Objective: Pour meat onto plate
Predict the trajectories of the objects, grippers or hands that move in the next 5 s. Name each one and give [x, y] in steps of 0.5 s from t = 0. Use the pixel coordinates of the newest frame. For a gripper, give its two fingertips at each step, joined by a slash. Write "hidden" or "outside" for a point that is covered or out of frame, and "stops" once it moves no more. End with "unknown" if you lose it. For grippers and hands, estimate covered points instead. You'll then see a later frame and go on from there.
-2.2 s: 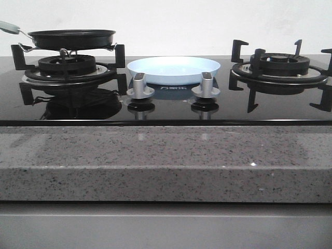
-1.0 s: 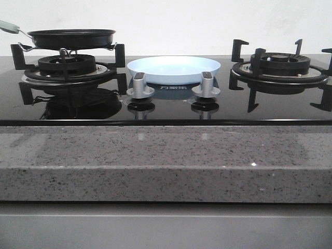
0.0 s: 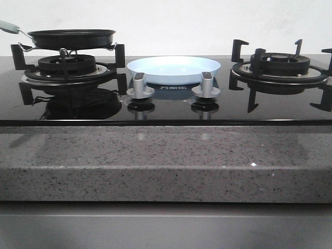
light blue plate: [174, 70] [174, 70] [174, 70] [174, 70] [174, 70] [174, 70] [174, 70] [171, 71] [171, 40] [176, 28] [173, 54]
robot's right gripper: outside outside outside outside [242, 19]/[270, 24] [215, 49]/[239, 52] [209, 64]/[227, 66] [213, 65]/[214, 66] [220, 21]/[221, 22] [233, 9]/[234, 9] [225, 42]/[227, 42]

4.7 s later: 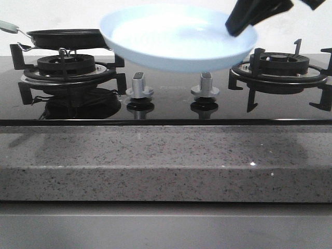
light blue plate: [179, 38] [168, 66] [165, 71] stops
black frying pan: [71, 39] [71, 39] [71, 39] [71, 39] [71, 39] [71, 39] [71, 39] [71, 38] [71, 35] [77, 24] [87, 4]
robot's left gripper: outside outside outside outside outside outside outside [5, 13]/[8, 2] [4, 6]/outside outside outside
robot's right gripper: [237, 31]/[238, 32] [224, 52]/[225, 52] [223, 56]/[224, 56] stops

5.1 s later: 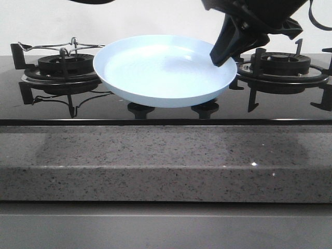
black frying pan: [89, 1] [124, 8] [135, 9] [140, 3] [143, 2] [130, 1] [90, 4] [75, 19] [73, 35] [73, 39] [73, 39]
brown meat slices: hidden [132, 10] [138, 23] [156, 68] [160, 76] stops
robot's left gripper: outside outside outside outside outside outside outside outside [5, 4]/outside outside outside

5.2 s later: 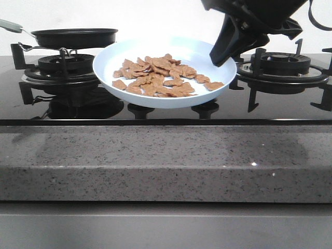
light blue plate: [165, 72] [165, 72] [165, 71] [181, 32] [178, 46] [172, 72] stops
brown meat slices: [161, 77] [162, 77] [163, 77] [177, 36] [175, 47] [169, 72] stops
robot's right gripper: [223, 56]/[224, 56] [223, 56]/[224, 56] [222, 55]/[223, 55] [237, 9]/[238, 9] [218, 41]/[219, 41] [209, 58]/[223, 61] [219, 21]/[233, 26] outside outside outside outside

